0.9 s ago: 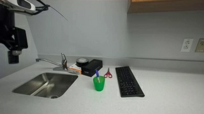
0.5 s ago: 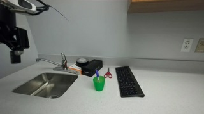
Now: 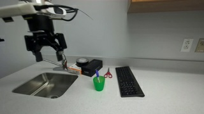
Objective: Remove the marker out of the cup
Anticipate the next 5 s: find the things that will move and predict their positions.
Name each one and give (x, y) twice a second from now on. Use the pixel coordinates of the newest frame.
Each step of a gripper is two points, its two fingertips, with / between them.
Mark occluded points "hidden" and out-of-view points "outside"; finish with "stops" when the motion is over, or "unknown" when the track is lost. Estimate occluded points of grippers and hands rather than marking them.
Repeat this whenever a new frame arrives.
marker with blue cap: (98, 80) (98, 80) (98, 80) (98, 80) (98, 80) (98, 80) (98, 80) (99, 80) (99, 80) (100, 75) (90, 69)
gripper: (60, 60)/(41, 61) (88, 68)/(73, 66) (89, 67)/(75, 65) (92, 69)/(78, 66) (99, 72)/(88, 69) (104, 73)/(94, 70) (101, 73)/(91, 70) (101, 73)/(92, 71) (100, 75)/(95, 74) (104, 71)/(102, 70) (92, 60)/(90, 60)

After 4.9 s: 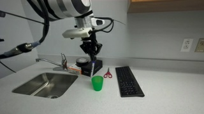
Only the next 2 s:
marker with blue cap: (93, 67) (75, 82) (75, 96) (74, 97) (73, 97)
gripper: (95, 60)/(93, 60) (78, 74)/(76, 74) (79, 88)/(77, 88) (84, 86)/(76, 86) (88, 81)/(75, 81)

